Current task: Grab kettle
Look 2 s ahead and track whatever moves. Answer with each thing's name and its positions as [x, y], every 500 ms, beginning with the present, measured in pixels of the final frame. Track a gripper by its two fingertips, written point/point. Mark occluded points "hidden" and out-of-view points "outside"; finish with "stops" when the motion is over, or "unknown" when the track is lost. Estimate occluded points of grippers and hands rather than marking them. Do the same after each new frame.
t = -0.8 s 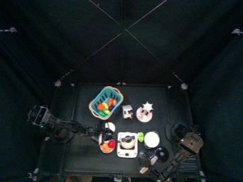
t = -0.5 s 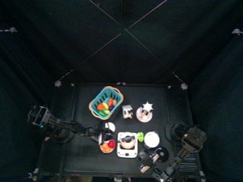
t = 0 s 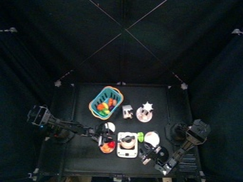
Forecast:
toy kettle with black handle: [128, 142] [128, 142] [128, 142] [125, 136] [122, 131]
left gripper: [114, 139]/[115, 134] [123, 145]/[124, 136] [128, 142]/[128, 137] [128, 137]/[128, 134] [126, 133]/[126, 131]
right gripper: [140, 148]/[146, 142] [144, 144]/[148, 138] stops

